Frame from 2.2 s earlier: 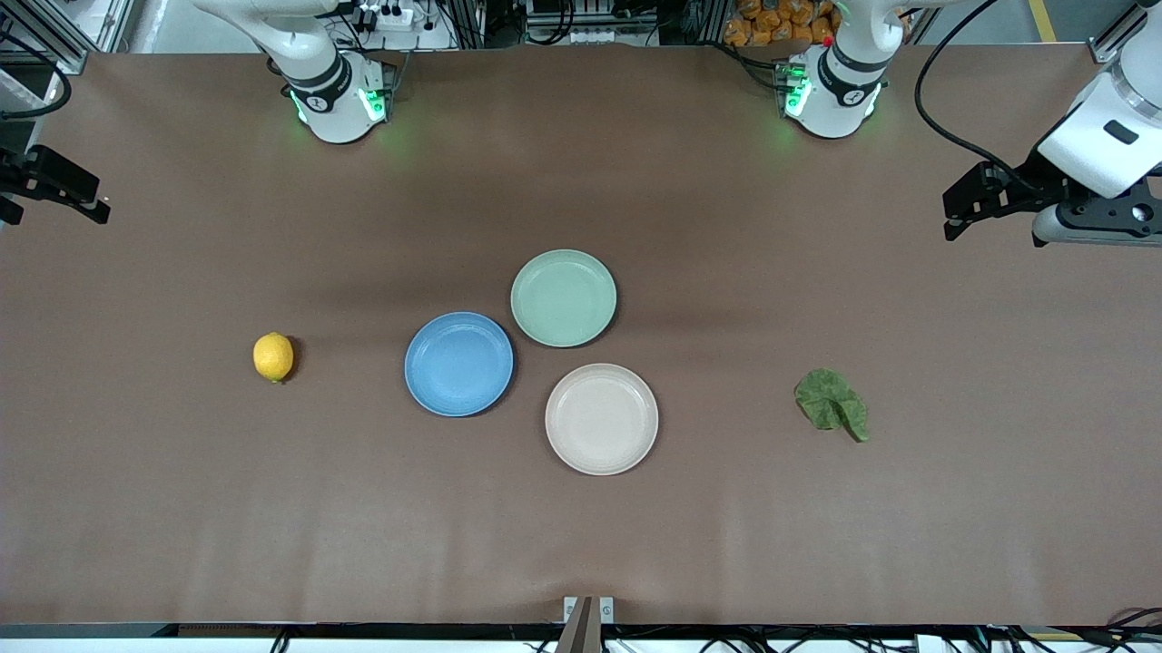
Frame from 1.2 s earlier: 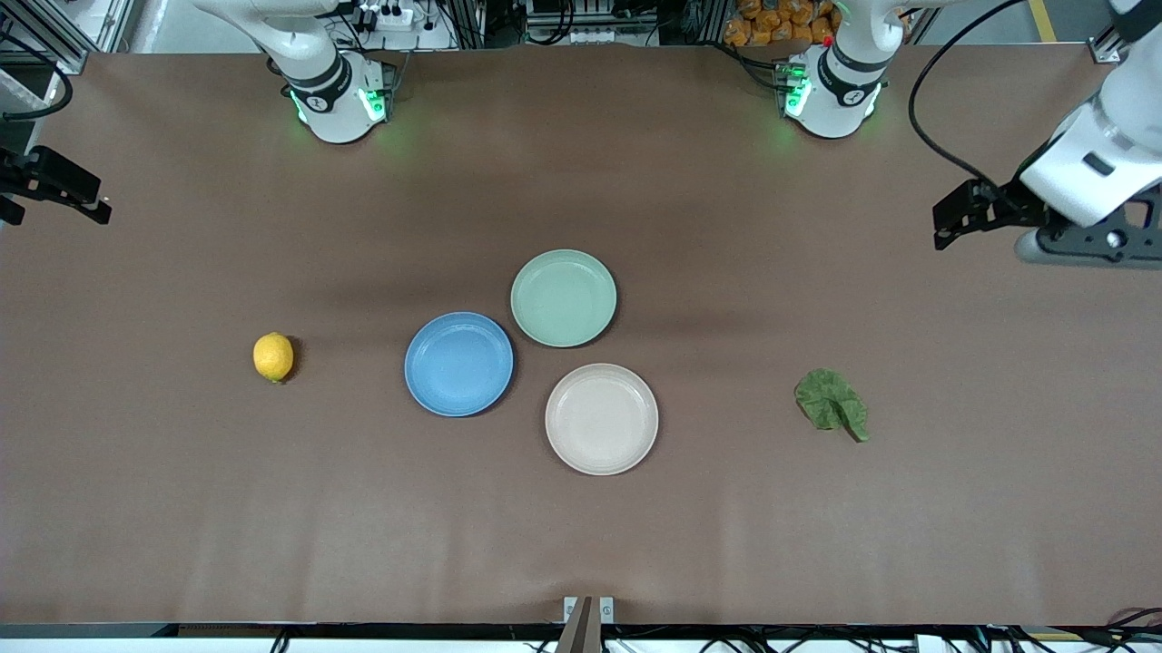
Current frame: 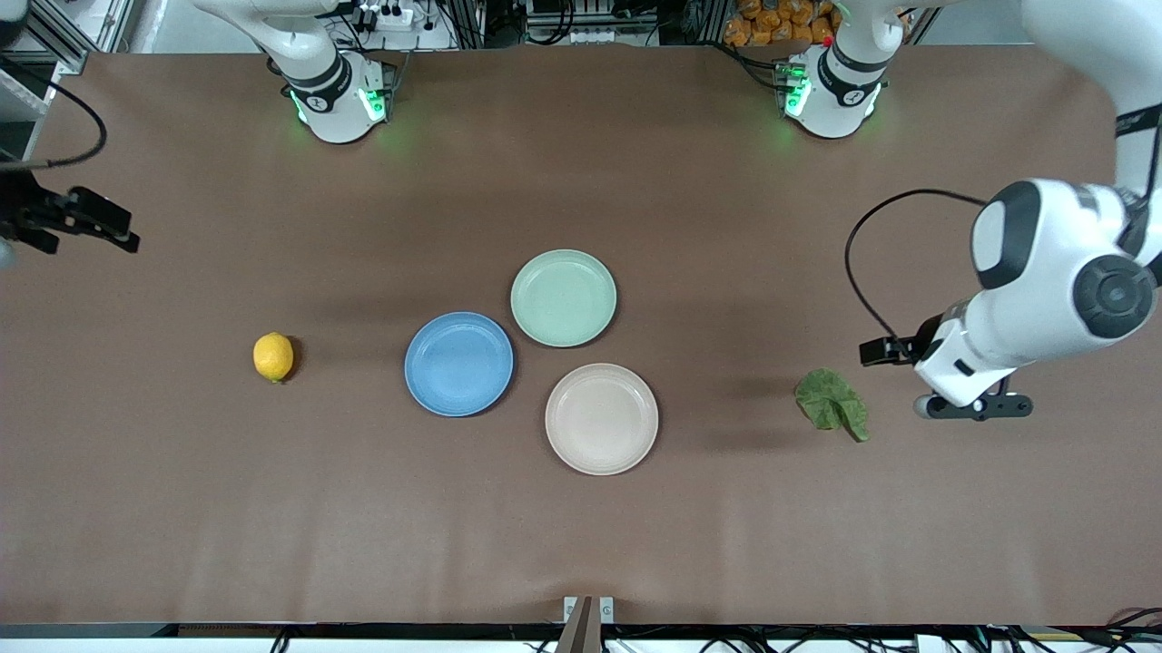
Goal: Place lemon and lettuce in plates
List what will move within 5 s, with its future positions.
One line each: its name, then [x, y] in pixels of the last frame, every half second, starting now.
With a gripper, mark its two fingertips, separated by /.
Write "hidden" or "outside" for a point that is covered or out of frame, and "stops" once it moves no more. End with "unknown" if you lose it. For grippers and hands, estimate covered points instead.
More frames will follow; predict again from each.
yellow lemon: [272, 357] [272, 357] [272, 357] [272, 357] [272, 357] [272, 358] [272, 359] [273, 358] [276, 358] [313, 363] [349, 368]
green lettuce leaf: [832, 403] [832, 403] [832, 403] [832, 403] [831, 403] [830, 415] [828, 427] [810, 434] [781, 436] [726, 422] [672, 408]
robot's left gripper: [868, 359]/[925, 358] [844, 385]/[895, 374] [826, 413]/[869, 392] [818, 421]/[856, 397] [816, 422]/[853, 397] [827, 426]/[841, 414] [837, 433]/[838, 432] [818, 444]/[819, 443] [785, 445]/[787, 444] [729, 430]/[730, 429] [672, 415]/[673, 415]
robot's right gripper: [58, 246]/[133, 244] [115, 286]/[181, 284] [171, 321]/[229, 320] [214, 344]/[266, 343] [240, 352]/[289, 350] [238, 361]/[285, 358] [245, 363]/[290, 361] [260, 364]/[291, 363] [262, 362]/[293, 361] [273, 370]/[307, 371] [334, 371]/[367, 373]

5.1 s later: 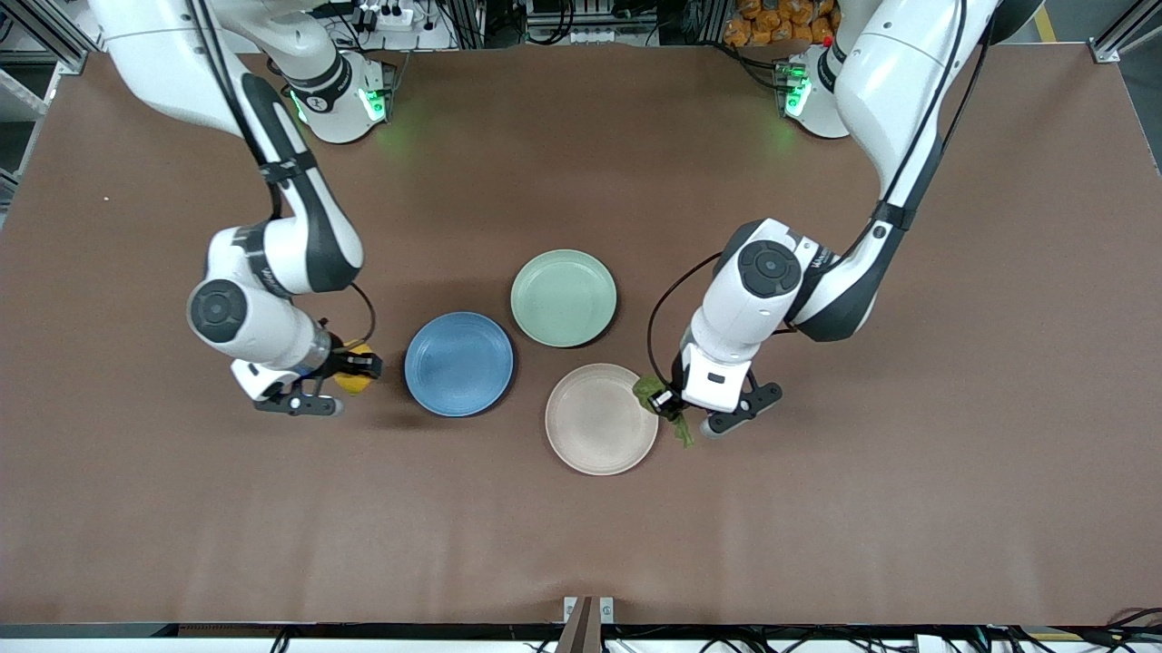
yellow lemon: [354, 368] [386, 367] [417, 366] [448, 365] stops
green lettuce leaf: [665, 406] [641, 409] [617, 412] [594, 415] stops
robot's left gripper: [667, 415]/[668, 414] [624, 411]/[625, 411] [598, 407]/[625, 398] [613, 421]/[657, 405] [674, 435]/[718, 415] [739, 446]/[786, 426] [824, 434]/[875, 417] [861, 397]/[912, 379] [846, 344]/[899, 333] [833, 309]/[888, 302] [874, 304]/[934, 297]
robot's right gripper: [341, 371]/[374, 373] [405, 369]/[437, 370] [432, 368]/[464, 369] [434, 368]/[466, 369] [425, 368]/[471, 371] [406, 370]/[454, 375] [351, 366]/[403, 368] [276, 359]/[329, 359] [196, 347]/[253, 346] [133, 335]/[196, 336] [76, 314]/[143, 315]

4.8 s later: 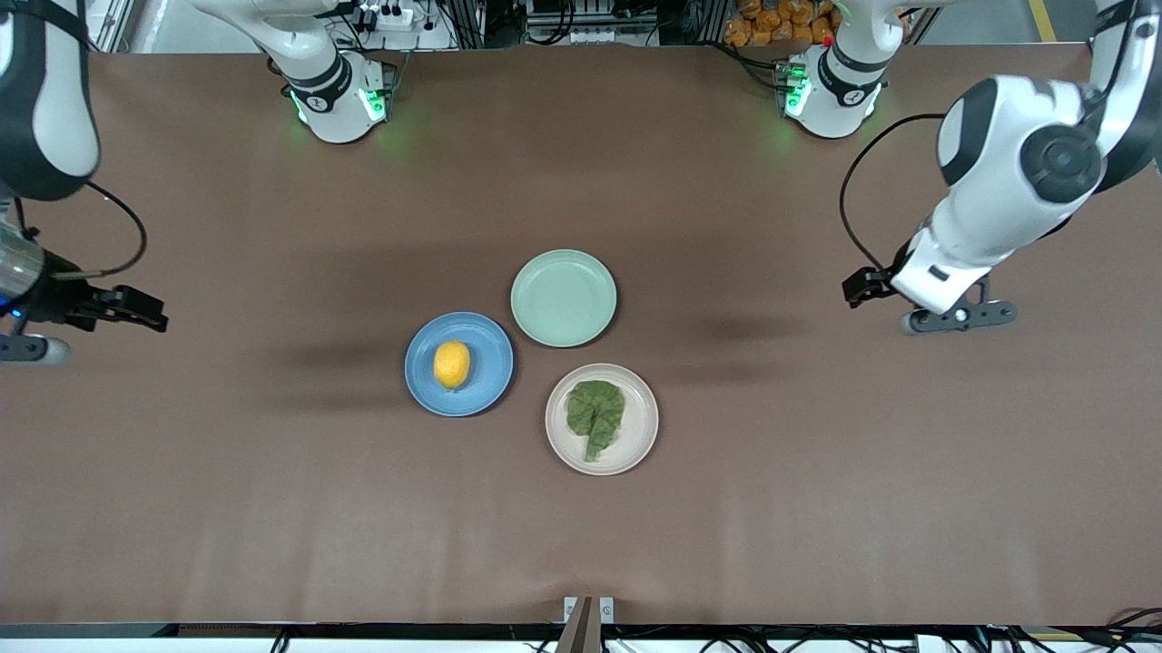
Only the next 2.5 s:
robot's left gripper: [852, 303]/[909, 297] [900, 294]/[964, 287] [930, 257]/[1003, 259] [946, 240]/[1023, 243] stops
robot's right gripper: [100, 326]/[165, 326] [67, 296]/[135, 297] [46, 260]/[119, 262] [18, 234]/[95, 237] [1, 199]/[81, 202] [17, 205]/[95, 207]

